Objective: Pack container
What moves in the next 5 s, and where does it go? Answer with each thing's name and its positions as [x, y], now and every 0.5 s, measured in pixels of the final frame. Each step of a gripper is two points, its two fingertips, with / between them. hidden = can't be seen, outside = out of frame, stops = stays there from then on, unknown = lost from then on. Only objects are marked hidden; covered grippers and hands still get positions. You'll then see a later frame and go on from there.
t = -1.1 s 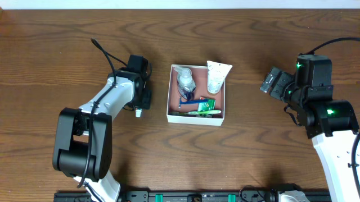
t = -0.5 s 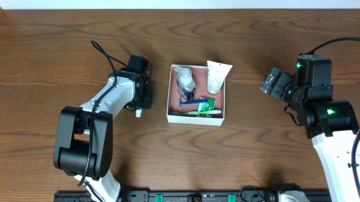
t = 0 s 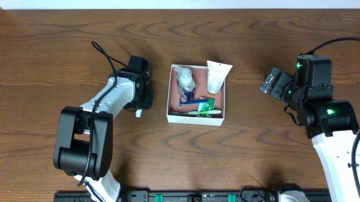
Colgate toothpaste tube: [139, 97] [138, 100] [134, 88] hidden hidden [188, 103] stops
left gripper: [136, 98]/[145, 99] [134, 101]/[143, 102] [144, 94]/[153, 97] [166, 100]/[173, 107] [169, 100]/[176, 109] [160, 100]/[169, 109] [107, 94]/[120, 104] [85, 91]/[100, 101] [91, 102]/[106, 113] [100, 122]/[115, 135] [108, 128]/[121, 141]

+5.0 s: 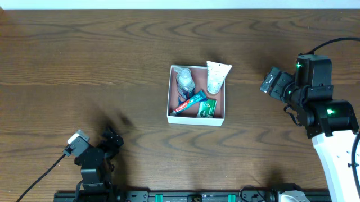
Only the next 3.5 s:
right gripper: [263, 89]/[272, 71] [263, 89]/[272, 71] [263, 89]/[272, 71] [261, 103]/[279, 92] [260, 117]/[286, 113] [253, 127]/[281, 126] [251, 129]/[279, 129] [251, 128]/[279, 129]

